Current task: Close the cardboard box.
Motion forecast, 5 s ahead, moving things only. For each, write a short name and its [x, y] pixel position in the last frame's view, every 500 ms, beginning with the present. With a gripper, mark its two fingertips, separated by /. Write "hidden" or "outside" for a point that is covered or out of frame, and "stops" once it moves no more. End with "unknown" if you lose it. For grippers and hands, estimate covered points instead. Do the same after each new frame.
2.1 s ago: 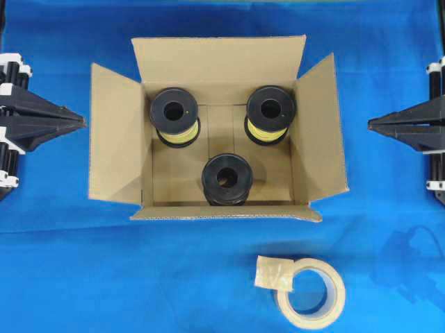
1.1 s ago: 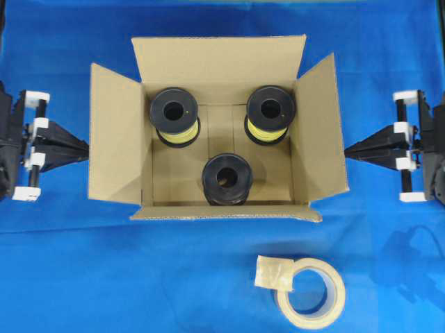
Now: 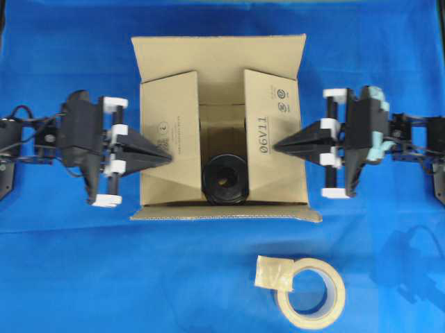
cardboard box: [223, 129] [223, 129] [223, 129] [223, 127] [222, 121] [222, 119] stops
robot's left gripper: [170, 159]/[169, 162] [185, 159]/[185, 162] [192, 159]/[192, 162] [227, 112]/[228, 115] [247, 87]/[248, 90] [247, 82]/[248, 85] [246, 76]/[246, 79] [244, 77]/[245, 80] [245, 77]/[245, 80] stops
robot's right gripper: [277, 150]/[277, 145] [264, 150]/[265, 145] [259, 154]/[259, 149] [259, 154]/[259, 149] [258, 155]/[259, 150] [258, 158]/[259, 152] [258, 160]/[259, 154] [274, 185]/[273, 179] [319, 271]/[316, 264] [292, 237]/[290, 231] [280, 177]/[280, 172]

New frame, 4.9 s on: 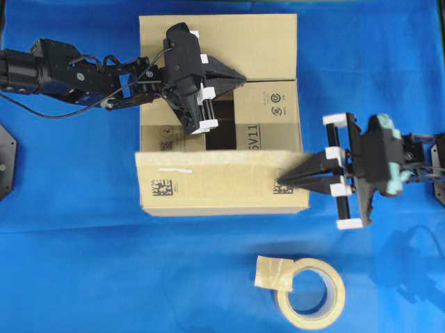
cardboard box: [222, 117] [222, 117] [222, 117] [222, 117] [222, 117] [223, 124] [223, 135] [223, 145] stops
robot's left gripper: [245, 80]/[246, 83] [245, 81]/[245, 84] [244, 77]/[245, 80] [237, 21]/[238, 25] outside [221, 14]/[222, 16] [221, 49]/[221, 51] [215, 107]/[216, 110] [205, 135]/[206, 138] [203, 138]/[204, 141] [204, 140]/[204, 143]
robot's right gripper: [283, 185]/[282, 179] [275, 173]/[275, 168] [274, 173]/[274, 168] [273, 173]/[273, 168] [272, 172]/[272, 167] [272, 172]/[272, 166] [271, 171]/[272, 166] [271, 170]/[271, 165] [271, 169]/[271, 164] [269, 149]/[269, 144] [269, 139]/[270, 135]

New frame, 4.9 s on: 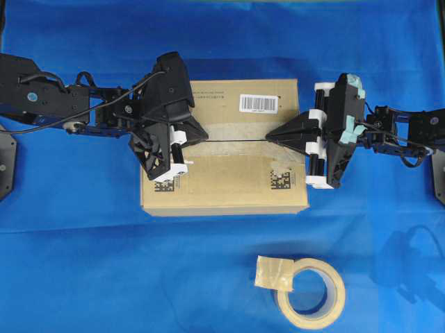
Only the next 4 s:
robot's left gripper: [204, 139]/[204, 142] [195, 148]/[195, 151] [177, 147]/[177, 150] [174, 148]/[174, 151] [173, 146]/[173, 149] [173, 144]/[173, 147] stops

